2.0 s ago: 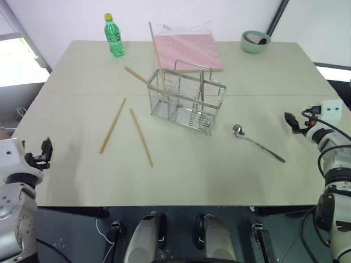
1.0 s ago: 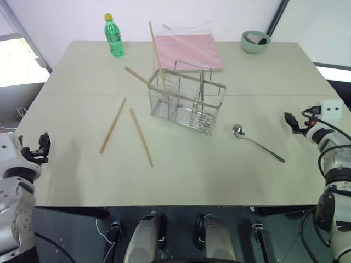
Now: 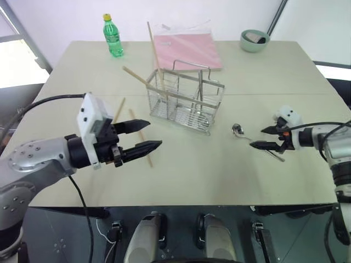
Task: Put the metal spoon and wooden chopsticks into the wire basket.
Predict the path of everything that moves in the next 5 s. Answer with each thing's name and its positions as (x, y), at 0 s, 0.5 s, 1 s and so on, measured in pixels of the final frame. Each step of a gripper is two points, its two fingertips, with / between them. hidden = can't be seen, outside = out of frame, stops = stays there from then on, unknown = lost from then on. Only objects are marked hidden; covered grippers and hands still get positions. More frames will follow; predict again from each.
metal spoon: (257, 142) (256, 141) (256, 128) (237, 33) (210, 54) (212, 104) (193, 104) (193, 104) (193, 104) (193, 104) (200, 103)
wooden chopstick: (112, 125) (112, 125) (112, 125) (112, 125) (112, 125) (112, 125) (112, 125) (112, 125) (112, 125) (108, 123) (89, 44)
left gripper: (150, 123)/(162, 142) (150, 123)/(162, 142) (146, 112)/(159, 129) (141, 89)/(155, 107) (139, 86)/(153, 103) (135, 80)/(150, 97) (69, 59)/(72, 63) (100, 117)/(101, 119) (121, 112)/(122, 115) (116, 110)/(116, 112) (84, 29)/(87, 32)
right gripper: (261, 131)/(250, 144) (250, 133)/(246, 138) (250, 123)/(247, 124) (236, 14)/(235, 16) (207, 46)/(205, 47) (211, 43)/(208, 44) (245, 31)/(242, 48) (228, 79)/(229, 99) (234, 90)/(231, 110) (236, 93)/(233, 113) (235, 91)/(231, 110)

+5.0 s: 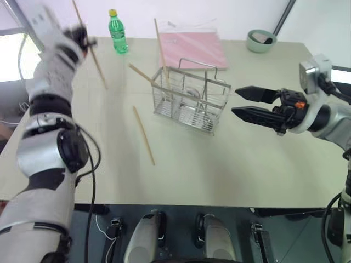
wooden chopstick: (89, 44) (156, 1) (168, 29) (173, 62) (174, 72) (173, 72) (173, 72) (173, 72) (176, 72) (179, 71) (175, 71)
wooden chopstick: (144, 136) (146, 136) (146, 136) (146, 136) (146, 136) (146, 136) (146, 136) (146, 136) (138, 86) (128, 3) (174, 44)
left gripper: (84, 29)/(87, 32) outside (167, 0)/(172, 0) (165, 0)/(182, 0) (155, 0)/(191, 0) outside outside (133, 113)/(143, 113) outside outside (172, 0)/(176, 0)
right gripper: (235, 91)/(231, 110) (235, 90)/(230, 107) (238, 88)/(233, 104) (241, 86)/(235, 101) (243, 83)/(237, 97) (243, 81)/(237, 95) (240, 84)/(234, 98) (238, 86)/(232, 100) (238, 85)/(232, 99) (240, 81)/(234, 95) (247, 83)/(239, 96)

